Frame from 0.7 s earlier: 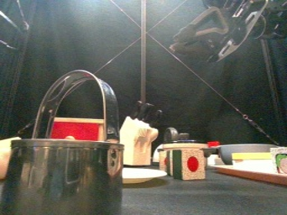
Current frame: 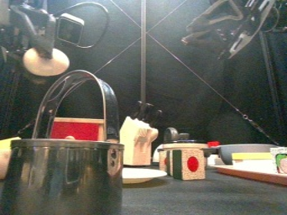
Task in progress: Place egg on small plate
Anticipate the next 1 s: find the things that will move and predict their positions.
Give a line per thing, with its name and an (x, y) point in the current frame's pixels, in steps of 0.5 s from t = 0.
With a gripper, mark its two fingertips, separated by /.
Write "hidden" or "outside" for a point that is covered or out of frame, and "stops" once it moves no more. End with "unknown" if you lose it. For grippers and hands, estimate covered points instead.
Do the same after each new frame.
cream-colored egg: (46, 62) (91, 93) (111, 121)
left gripper: (47, 58)/(39, 74) (98, 93)/(85, 102) (121, 125)/(100, 133)
right gripper: (186, 29)/(182, 40) (213, 35)/(206, 48) (221, 57)/(217, 64)

